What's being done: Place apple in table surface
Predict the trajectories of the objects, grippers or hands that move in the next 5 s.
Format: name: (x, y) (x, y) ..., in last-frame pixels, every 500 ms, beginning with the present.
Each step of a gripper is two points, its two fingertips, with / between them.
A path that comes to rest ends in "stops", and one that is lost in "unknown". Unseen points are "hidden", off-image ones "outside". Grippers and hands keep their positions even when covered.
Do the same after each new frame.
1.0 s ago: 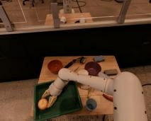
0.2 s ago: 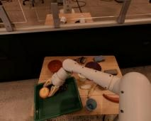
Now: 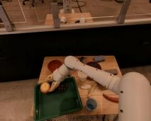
yellow-orange apple: (45, 88) (46, 80) (46, 76) (48, 74) (48, 75) (46, 76) (45, 76) (45, 76) (46, 76) (50, 78) (49, 78)
robot's right gripper: (47, 88)/(45, 85) (48, 79)/(46, 76) (48, 77)/(47, 73) (50, 75)/(49, 72) (50, 75)/(49, 72) (47, 77)/(46, 74) (47, 78)/(45, 74) (48, 80)/(45, 71) (49, 80)/(45, 71) (50, 80)/(46, 70) (50, 79)/(46, 70)

